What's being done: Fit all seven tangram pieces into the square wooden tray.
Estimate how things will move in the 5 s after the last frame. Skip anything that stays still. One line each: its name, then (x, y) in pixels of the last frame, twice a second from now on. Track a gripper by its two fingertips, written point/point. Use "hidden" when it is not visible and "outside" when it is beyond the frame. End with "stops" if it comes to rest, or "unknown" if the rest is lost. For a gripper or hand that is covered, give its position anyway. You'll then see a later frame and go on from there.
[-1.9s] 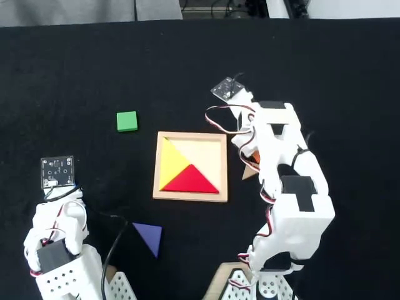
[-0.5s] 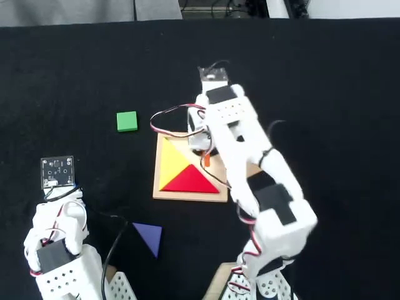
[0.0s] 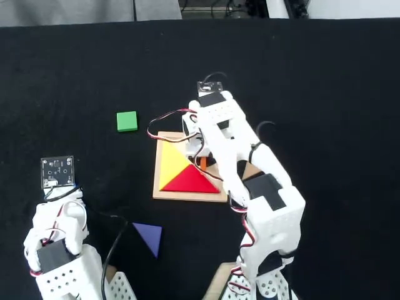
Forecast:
orange parallelogram: (207, 161) (211, 165) (213, 167) (216, 169) (217, 170) (216, 170) (214, 169) stops
right gripper: (199, 159)/(214, 158) (201, 162)/(217, 159) (205, 163)/(220, 160) (208, 164)/(222, 160) (210, 166)/(224, 161) (211, 165)/(224, 160) (213, 157)/(226, 153) (214, 150)/(227, 146) (207, 143)/(217, 140) (208, 147)/(217, 144) (209, 150)/(219, 146)

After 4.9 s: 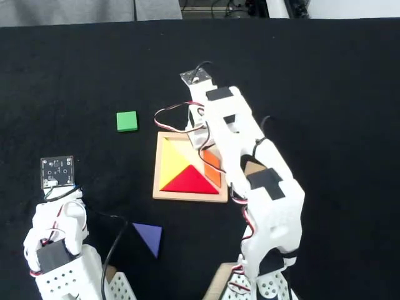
small tan triangle: (252, 169) (252, 169) (252, 169) (252, 169) (250, 166) (249, 167) (249, 167) (249, 167) (249, 167) (250, 166) (236, 162)
right gripper: (208, 149)/(217, 145) (215, 156)/(225, 152) (263, 145)/(274, 142) (265, 166)/(274, 166) (265, 154)/(274, 155) (261, 146)/(277, 148) (242, 169)/(266, 161) (237, 172)/(260, 164) (237, 171)/(258, 164) (241, 168)/(258, 162) (228, 163)/(243, 159)

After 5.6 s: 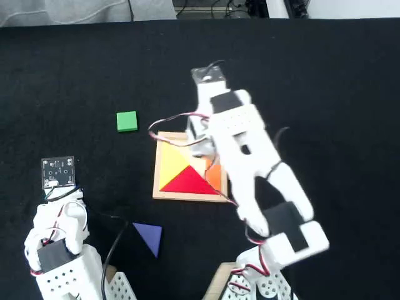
small tan triangle: (206, 154) (202, 160) (199, 165) stops
left gripper: (68, 221)/(74, 221) (68, 221)/(74, 221) (68, 221)/(74, 221) (68, 221)/(74, 221) (68, 221)/(74, 221) (68, 221)/(74, 221) (68, 220)/(74, 220) (68, 203)/(89, 201) (75, 161)/(107, 160) (93, 116)/(135, 114) (102, 116)/(135, 112)
right gripper: (200, 155)/(214, 152) (195, 159)/(210, 157) (191, 163)/(206, 161) (197, 134)/(209, 132) (198, 149)/(208, 145) (196, 157)/(206, 154) (221, 135)/(231, 133) (245, 147)/(254, 145) (243, 153)/(253, 151) (248, 154)/(257, 152) (253, 151)/(263, 151)

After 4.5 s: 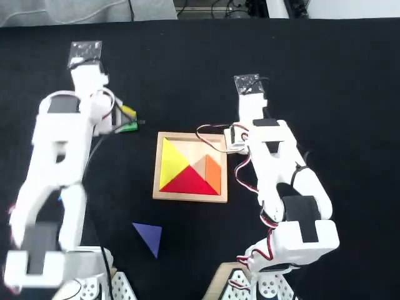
green square: (127, 121) (127, 121) (126, 122) (124, 126) (118, 124) (153, 149) hidden hidden (193, 163) (190, 160) (184, 155)
left gripper: (93, 116)/(135, 114) (102, 116)/(135, 112) (112, 120)/(139, 117) (114, 124)/(136, 123) (109, 118)/(131, 122) (145, 143)/(164, 151) (161, 145)/(178, 156) (170, 144)/(187, 156) (181, 150)/(200, 161) (181, 150)/(203, 161) (174, 148)/(199, 159)
right gripper: (248, 154)/(257, 152) (253, 151)/(263, 151) (255, 151)/(264, 151) (249, 154)/(259, 154) (242, 153)/(252, 151) (258, 146)/(268, 146) (263, 145)/(273, 145) stops

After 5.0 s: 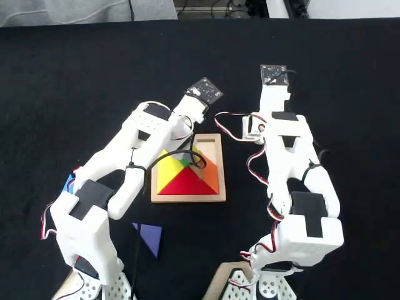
green square: (184, 155) (179, 152) (180, 152) (189, 149) (193, 148) (193, 148) (187, 149) (186, 149) (186, 149) stops
left gripper: (174, 148)/(199, 159) (171, 143)/(193, 154) (156, 135)/(166, 141) (162, 131)/(172, 136) (173, 129)/(197, 133) (182, 134)/(209, 137) (176, 133)/(200, 136) (171, 129)/(193, 133) (161, 140)/(171, 145) (169, 134)/(179, 137) (176, 137)/(195, 142)

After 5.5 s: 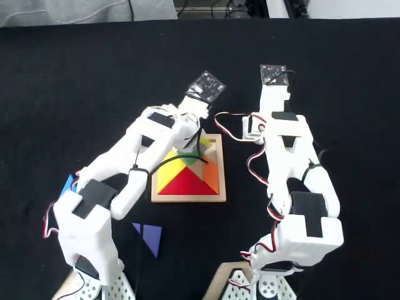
small blue triangle: (69, 189) (69, 189) (69, 189) (69, 189) (69, 189) (69, 189) (81, 183) (92, 177) (100, 173) stops
left gripper: (184, 141)/(210, 146) (161, 134)/(191, 138) (65, 128)/(105, 129) (16, 186)/(53, 187) (39, 194)/(77, 193) (34, 185)/(64, 182) (55, 177)/(86, 175) (76, 169)/(108, 168) (90, 166)/(123, 166) (92, 170)/(125, 173) (93, 173)/(127, 178)

